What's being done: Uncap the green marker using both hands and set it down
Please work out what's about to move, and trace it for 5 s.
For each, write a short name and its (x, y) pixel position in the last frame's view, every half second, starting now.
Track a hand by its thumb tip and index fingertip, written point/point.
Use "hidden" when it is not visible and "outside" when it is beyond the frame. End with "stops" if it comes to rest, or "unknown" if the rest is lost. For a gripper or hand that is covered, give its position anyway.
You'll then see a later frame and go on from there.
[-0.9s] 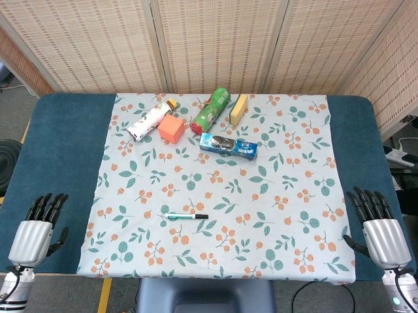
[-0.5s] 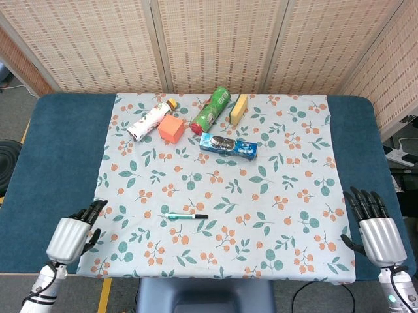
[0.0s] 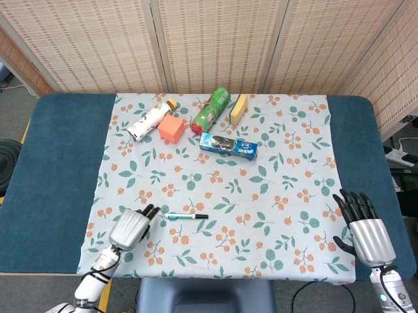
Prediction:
green and white marker: (184, 216) (184, 216) (184, 216) (184, 216) (184, 217) (188, 220) (202, 221) (210, 220) stops
black marker cap: (202, 217) (202, 217) (202, 217) (202, 217) (202, 217) (206, 220) (219, 222) (227, 222) stops
left robot hand: (148, 228)/(159, 208) (169, 220)/(177, 207) (174, 220)/(180, 211) (176, 220)/(182, 211) (175, 220)/(181, 212) (178, 222)/(184, 215) (192, 223)/(197, 216) (200, 222)/(205, 215) stops
right robot hand: (334, 237)/(334, 195) (336, 237)/(335, 194) (336, 237)/(335, 194) (337, 237)/(337, 194) (336, 237)/(336, 194) (313, 243)/(309, 202) (269, 237)/(263, 207) (243, 231)/(238, 213) (234, 226)/(231, 216) (231, 226)/(229, 218) (230, 225)/(229, 218)

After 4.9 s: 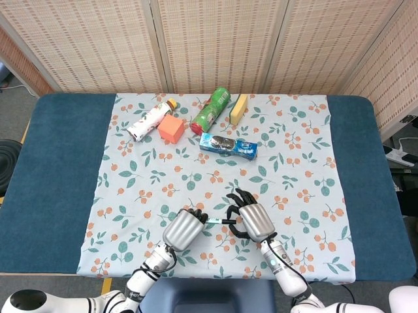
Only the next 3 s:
green and white marker: (211, 220) (211, 219) (208, 217) (197, 211) (188, 209) stops
black marker cap: (229, 222) (229, 220) (233, 215) (250, 211) (262, 214) (263, 211) (263, 210)
left robot hand: (201, 223)/(206, 216) (201, 222)/(206, 215) (199, 219)/(205, 212) (187, 214)/(193, 206) (179, 213)/(184, 205) (179, 214)/(189, 199) (170, 213)/(186, 186)
right robot hand: (231, 225)/(229, 218) (230, 223)/(229, 217) (235, 218)/(234, 211) (251, 215)/(251, 209) (263, 218)/(262, 212) (269, 218)/(265, 193) (303, 219)/(302, 183)

